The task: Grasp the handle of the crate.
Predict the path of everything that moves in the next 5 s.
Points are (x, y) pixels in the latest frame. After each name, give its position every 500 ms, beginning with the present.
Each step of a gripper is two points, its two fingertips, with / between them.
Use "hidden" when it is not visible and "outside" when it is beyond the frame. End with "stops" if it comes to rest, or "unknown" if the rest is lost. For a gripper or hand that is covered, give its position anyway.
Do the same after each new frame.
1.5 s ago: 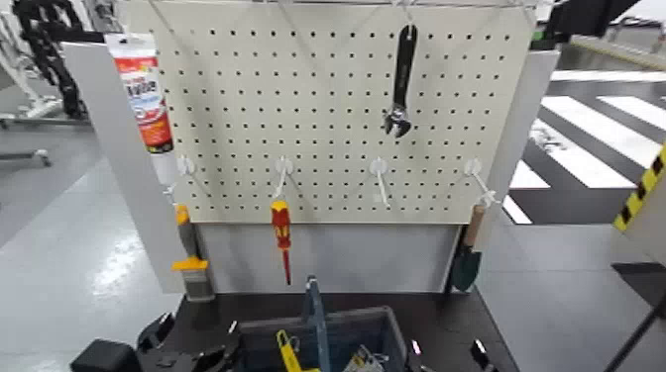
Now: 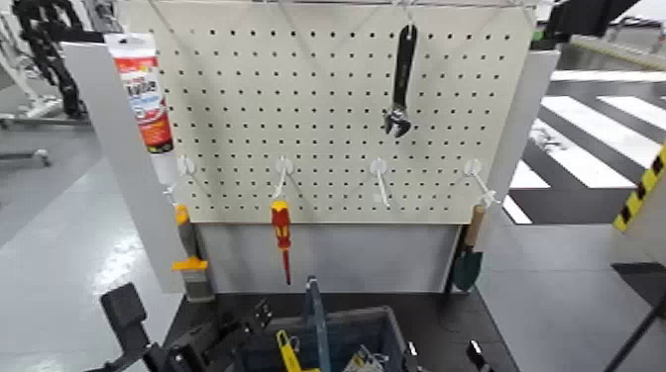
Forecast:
grey crate with blue handle: (321, 345) (321, 345) (321, 345) (321, 345) (321, 345) (321, 345) (320, 344) (320, 340) (325, 339) (336, 344) (345, 351)
left gripper: (265, 307)/(238, 335) (278, 309)/(254, 337) (290, 311)/(270, 339) (298, 306)/(282, 339) (306, 302)/(294, 340) (316, 301)/(307, 338) (331, 311)/(319, 328) (336, 316)/(323, 328) (342, 319)/(329, 331) (352, 328)/(340, 339) (363, 338)/(350, 349)

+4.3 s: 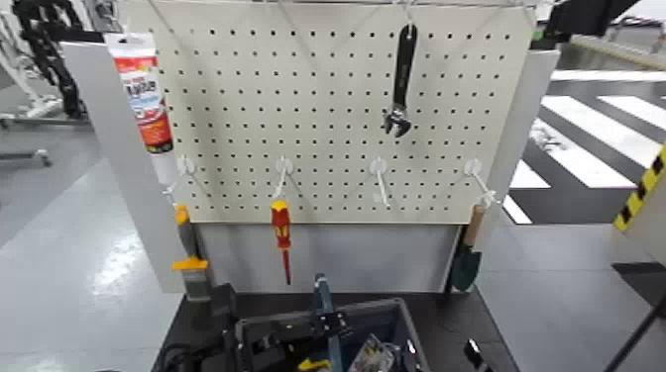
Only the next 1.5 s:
grey crate with blue handle: (330, 339) (346, 352) stops
left gripper: (347, 321)/(334, 333) (361, 338)/(349, 348) stops

